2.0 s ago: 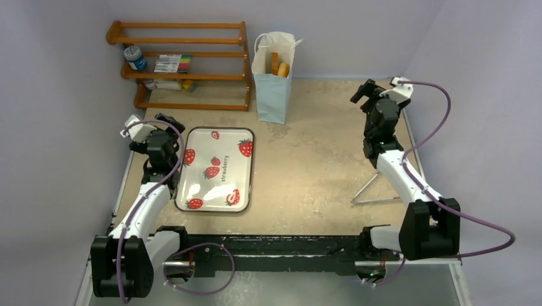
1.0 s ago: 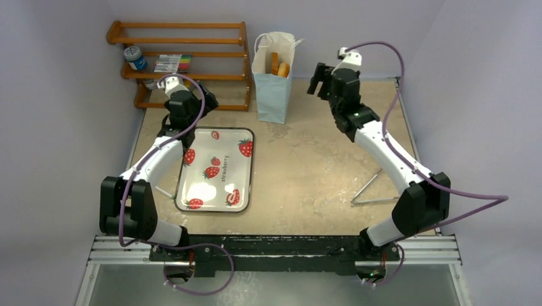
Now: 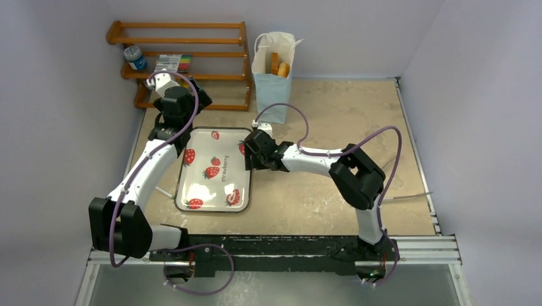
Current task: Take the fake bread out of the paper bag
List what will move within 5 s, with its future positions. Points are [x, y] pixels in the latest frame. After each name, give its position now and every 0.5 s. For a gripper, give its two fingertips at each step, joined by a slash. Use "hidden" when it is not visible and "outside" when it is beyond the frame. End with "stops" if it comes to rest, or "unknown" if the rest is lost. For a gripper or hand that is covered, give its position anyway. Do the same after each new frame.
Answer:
strawberry print tray: [215, 169] [212, 171] [232, 180] [274, 166] [296, 169] [312, 156] [325, 144] [332, 139] [334, 138] [336, 138] [340, 136]
round fake bread bun: [284, 70] [284, 70] [283, 70] [282, 68] [281, 68] [281, 68] [281, 68] [281, 68] [281, 68] [281, 70] [286, 83]
robot's left gripper: [182, 106]/[204, 92] [179, 108]/[200, 93] [177, 106]/[197, 90] [179, 108]/[198, 91] [180, 106]/[198, 89] [214, 91]/[234, 80] [239, 77]/[261, 68] [253, 69]/[274, 58] [259, 74]/[280, 64] [268, 76]/[269, 76] [272, 80]/[272, 80]
robot's right gripper: [248, 165]/[263, 163] [248, 166]/[249, 166] [270, 183]/[270, 183] [315, 177]/[315, 177] [329, 182]/[329, 182] [344, 176]/[344, 176] [358, 162]/[358, 162] [365, 157]/[365, 157] [368, 155]/[368, 155] [370, 154]/[370, 154] [374, 152]/[374, 152]

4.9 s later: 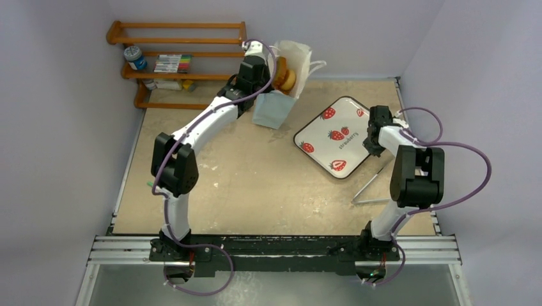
strawberry print tray: [340, 137] [339, 127] [339, 122] stops
light blue paper bag: [281, 85] [265, 98] [247, 118] [241, 128] [245, 131] [249, 134] stops
metal tongs: [384, 187] [384, 187] [384, 187] [384, 187] [384, 187] [384, 187] [384, 187] [384, 187] [381, 184] [373, 180] [337, 163]
fake bread slice: [280, 72] [268, 85] [249, 109] [242, 117] [248, 119] stops
round fake bread bun: [288, 80] [274, 98] [255, 118] [247, 127] [251, 131] stops
robot's left gripper: [271, 80]/[271, 80] [249, 88]/[250, 88] [225, 106]/[226, 106] [219, 119]/[220, 119] [226, 121]/[226, 121] [231, 121]/[232, 121] [231, 122]/[232, 122] [230, 123]/[231, 123] [229, 124]/[230, 124] [228, 124]/[228, 124] [223, 124]/[224, 124]
robot's right gripper: [373, 153]/[373, 153] [373, 140]/[373, 140] [367, 126]/[375, 132] [363, 109]/[377, 121] [361, 146]/[371, 159] [360, 163]/[370, 177] [359, 173]/[369, 185] [358, 177]/[367, 188] [360, 183]/[362, 186] [356, 184]/[356, 184] [319, 166]/[319, 166]

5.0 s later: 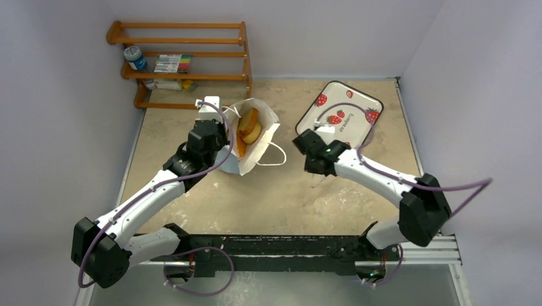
light blue paper bag: [246, 137] [215, 125] [208, 127] [208, 128] [207, 131] [205, 134] [203, 136] [202, 137] [207, 135] [211, 137] [220, 139]
metal tongs: [335, 161] [282, 166] [265, 166] [264, 166] [264, 167] [264, 167] [264, 167] [263, 166] [280, 162] [304, 161] [310, 133]
fake bread slice: [249, 121] [209, 112] [206, 117] [208, 119] [209, 122] hidden hidden hidden hidden hidden hidden
round fake bread bun: [252, 134] [217, 118] [211, 123] [212, 125] [212, 129] [211, 135] [210, 139] [208, 141] hidden hidden hidden
robot's left gripper: [222, 124]/[223, 124] [194, 128]/[195, 128] [186, 132]/[187, 132] [188, 132]/[189, 131] [189, 135]/[190, 135] [189, 137]/[190, 137] [188, 139]/[189, 139] [187, 141]/[188, 141] [196, 134]/[197, 134] [209, 134]/[210, 134] [224, 140]/[225, 140]
robot's right gripper: [314, 167]/[314, 167] [277, 179]/[277, 179] [266, 188]/[267, 187] [259, 191]/[270, 181] [258, 181]/[280, 170] [260, 188]/[282, 177] [260, 182]/[281, 173] [262, 176]/[274, 171] [276, 169]/[288, 167] [299, 167]/[310, 166] [304, 139]/[316, 139]

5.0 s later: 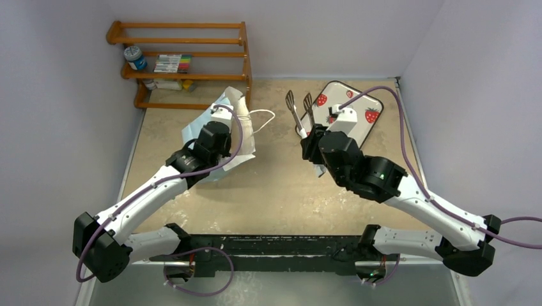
light blue paper bag: [219, 138] [229, 150] [227, 150] [226, 150] [228, 151] [229, 152] [230, 153] [231, 153] stops
metal tongs: [310, 133] [308, 137] [308, 159] [296, 173] [277, 174] [275, 160] [270, 155] [269, 154] [269, 155] [269, 155] [277, 158]
robot's left gripper: [223, 140]/[224, 140] [237, 151]/[238, 151] [235, 152]/[236, 152] [235, 148]/[235, 148] [236, 149]/[237, 149] [238, 151]/[239, 152] [241, 154]/[242, 154] [242, 154]/[243, 155] stops
robot's right gripper: [304, 140]/[316, 140] [304, 144]/[315, 143] [307, 167]/[317, 166] [293, 182]/[303, 180] [273, 178]/[282, 177] [271, 165]/[280, 165] [269, 160]/[278, 160] [268, 160]/[276, 160] [266, 162]/[278, 162] [272, 160]/[274, 160] [278, 161]/[281, 161]

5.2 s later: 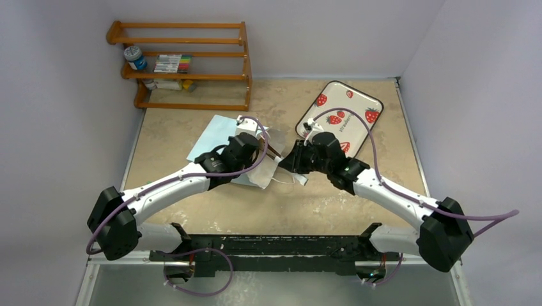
light blue paper bag: [235, 151] [235, 151] [235, 150] [235, 150] [235, 150] [235, 150] [235, 150] [233, 148] [221, 145] [212, 146] [213, 148]
metal tongs: [280, 159] [282, 161] [283, 161] [284, 161] [288, 160] [289, 159] [291, 159] [296, 158] [297, 157] [304, 149] [319, 128]
fake bread slice: [258, 145] [261, 145] [261, 145] [262, 145] [263, 145] [262, 145] [262, 143] [262, 141] [266, 137] [278, 126] [305, 103]
robot's left gripper: [246, 153]/[246, 153] [246, 152]/[247, 152] [246, 152]/[247, 152] [246, 152]/[246, 153] [245, 153]/[246, 153] [245, 153]/[246, 153] [243, 151]/[244, 151] [243, 147]/[244, 147] [228, 141]/[229, 141] [223, 145]/[224, 144] [222, 146]/[223, 146]
robot's right gripper: [281, 163]/[284, 163] [280, 168]/[287, 168] [282, 166]/[289, 166] [281, 167]/[290, 167] [285, 164]/[293, 165] [286, 164]/[292, 164] [287, 163]/[292, 164] [293, 162]/[298, 163] [297, 162]/[302, 163] [303, 155]/[308, 156] [319, 127]/[324, 130]

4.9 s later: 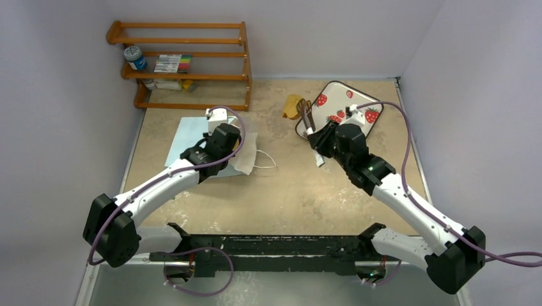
light blue paper bag: [212, 147] [215, 151] stops
metal tongs: [311, 133] [341, 117] [345, 114] [345, 115] [343, 118] [344, 123] [348, 124] [353, 126] [330, 139] [304, 153] [292, 164]
fake bread slice: [293, 107] [335, 95] [339, 95] [339, 96] stops
robot's left gripper: [222, 145]/[223, 145] [223, 151]/[224, 151] [223, 157]/[224, 157] [223, 160]/[224, 160] [223, 160]/[224, 160] [224, 160]/[225, 160] [224, 160]/[225, 160] [225, 160]/[226, 160] [226, 160]/[227, 160] stops
robot's right gripper: [311, 136]/[315, 138] [338, 118]/[342, 121] [344, 114]/[347, 118] [342, 115]/[346, 119] [340, 119]/[346, 126] [340, 123]/[346, 130] [343, 125]/[349, 132] [350, 129]/[354, 133] [330, 142]/[335, 144] [304, 157]/[309, 158] [294, 169]/[299, 169]

